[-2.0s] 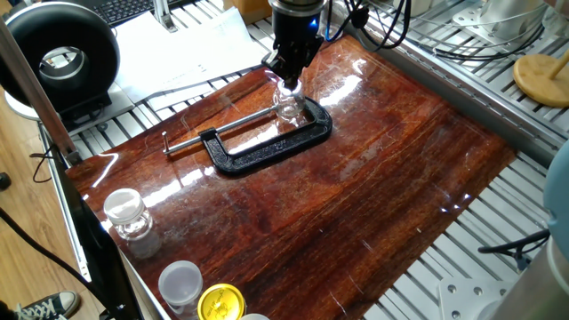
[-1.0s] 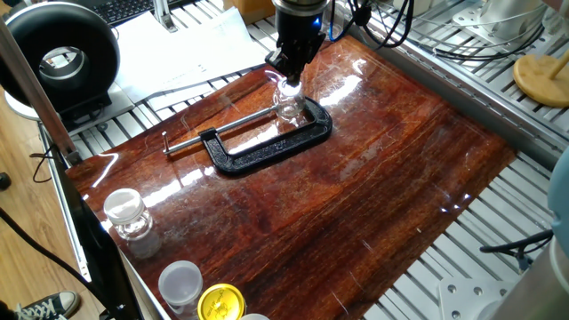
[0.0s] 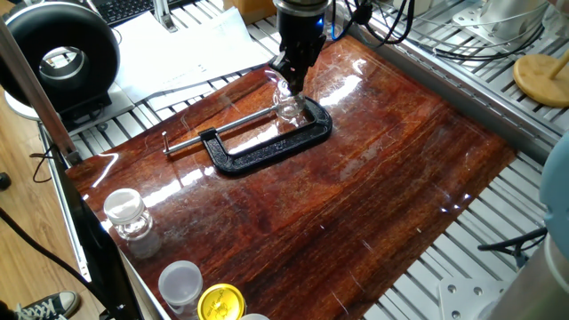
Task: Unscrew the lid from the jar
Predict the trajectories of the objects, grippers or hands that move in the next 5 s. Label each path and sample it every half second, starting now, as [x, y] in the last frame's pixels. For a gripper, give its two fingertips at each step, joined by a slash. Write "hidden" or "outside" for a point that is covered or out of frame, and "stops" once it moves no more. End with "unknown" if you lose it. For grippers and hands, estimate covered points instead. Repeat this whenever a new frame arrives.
gripper: [291, 92]/[298, 87] [277, 92]/[283, 88] [266, 91]/[272, 87] [267, 90]/[276, 85] [278, 75]/[288, 69] [295, 61]/[304, 55] [298, 58]/[308, 51] [283, 60]/[297, 50] [279, 63]/[293, 54] [285, 68]/[300, 58] [283, 69]/[299, 58]

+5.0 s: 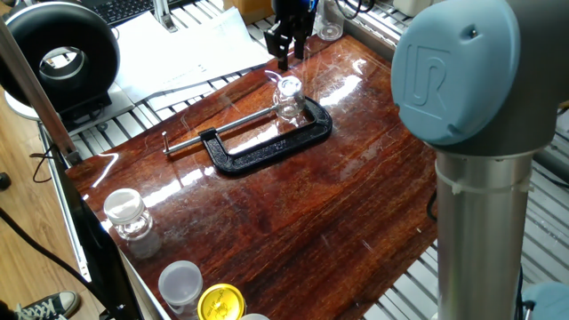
gripper: [283, 69]/[299, 58] [284, 75]/[301, 64] [283, 82]/[300, 70] [281, 84]/[299, 72] [282, 86]/[299, 73] [281, 88]/[299, 76] [281, 91]/[298, 78] [280, 93]/[297, 81] stops

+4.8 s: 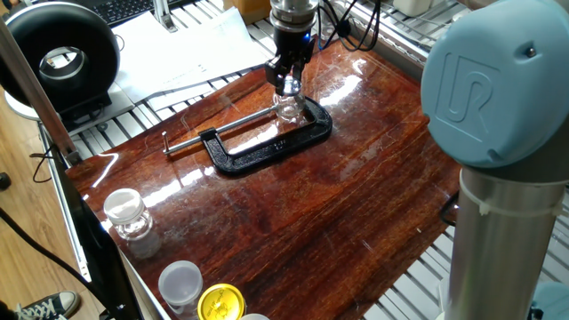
gripper: [282, 93]/[295, 83] [281, 93]/[294, 84] [282, 93]/[293, 84] [281, 93]/[292, 85] [283, 93]/[292, 84] [283, 95]/[290, 84] [282, 95]/[287, 84] [285, 94]/[288, 82] [284, 93]/[285, 81] [284, 91]/[282, 78] [284, 93]/[279, 74]

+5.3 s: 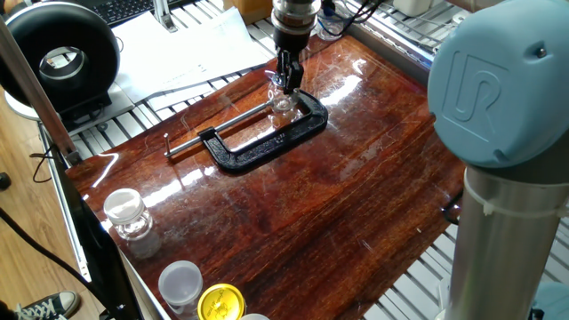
gripper: [287, 94]/[281, 73] [289, 99]/[288, 79] [285, 93]/[293, 75] [272, 90]/[288, 77] [272, 85]/[290, 74] [275, 85]/[293, 74] [274, 86]/[293, 75] [275, 86]/[293, 75] [276, 87]/[294, 76] [276, 88]/[293, 78] [276, 89]/[289, 80]

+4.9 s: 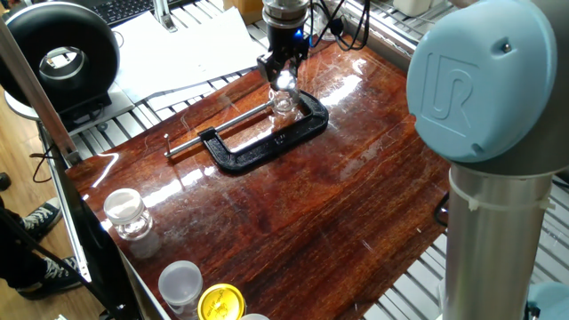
gripper: [276, 88]/[290, 80] [277, 88]/[288, 80] [276, 92]/[285, 83] [279, 91]/[284, 80] [279, 92]/[281, 80] [281, 89]/[281, 77] [284, 87]/[281, 76] [282, 86]/[278, 74] [277, 86]/[271, 73] [276, 88]/[267, 70] [278, 89]/[267, 68]

